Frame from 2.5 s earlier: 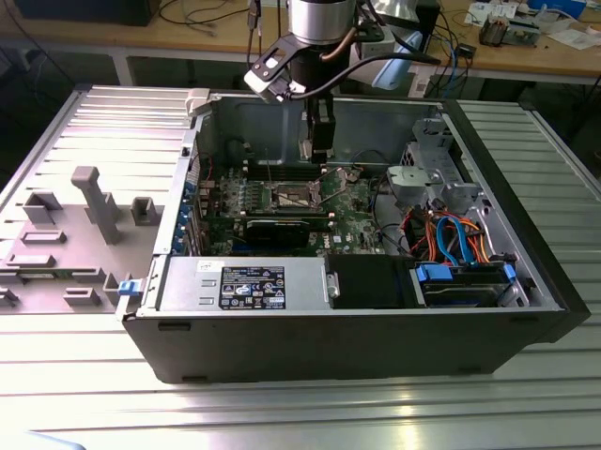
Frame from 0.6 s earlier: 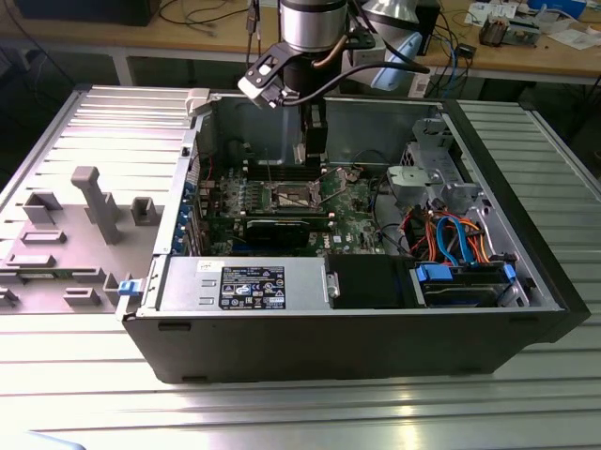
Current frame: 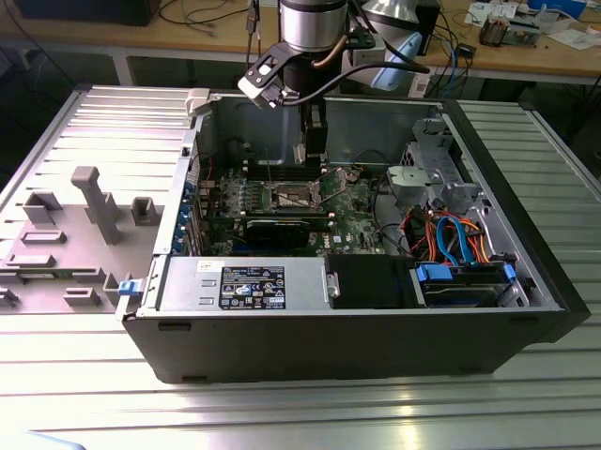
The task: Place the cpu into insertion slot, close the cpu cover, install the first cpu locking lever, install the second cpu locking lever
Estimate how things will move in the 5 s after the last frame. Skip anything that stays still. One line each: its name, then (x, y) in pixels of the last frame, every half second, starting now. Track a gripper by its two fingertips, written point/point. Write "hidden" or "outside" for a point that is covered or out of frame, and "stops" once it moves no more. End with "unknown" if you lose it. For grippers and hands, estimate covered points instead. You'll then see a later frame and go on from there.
square CPU chip: (312, 154) (312, 154) (311, 155) (311, 157) (311, 158) (310, 159) (310, 160) (310, 161) (309, 163) stops
gripper: (312, 165)/(309, 147) (312, 165)/(309, 147) (311, 167)/(309, 149) (311, 168)/(309, 150) (311, 168)/(309, 150) (311, 169)/(309, 151) (310, 173)/(309, 155) (310, 173)/(309, 155) (310, 173)/(309, 155) (310, 176)/(308, 157) (307, 179)/(305, 160)

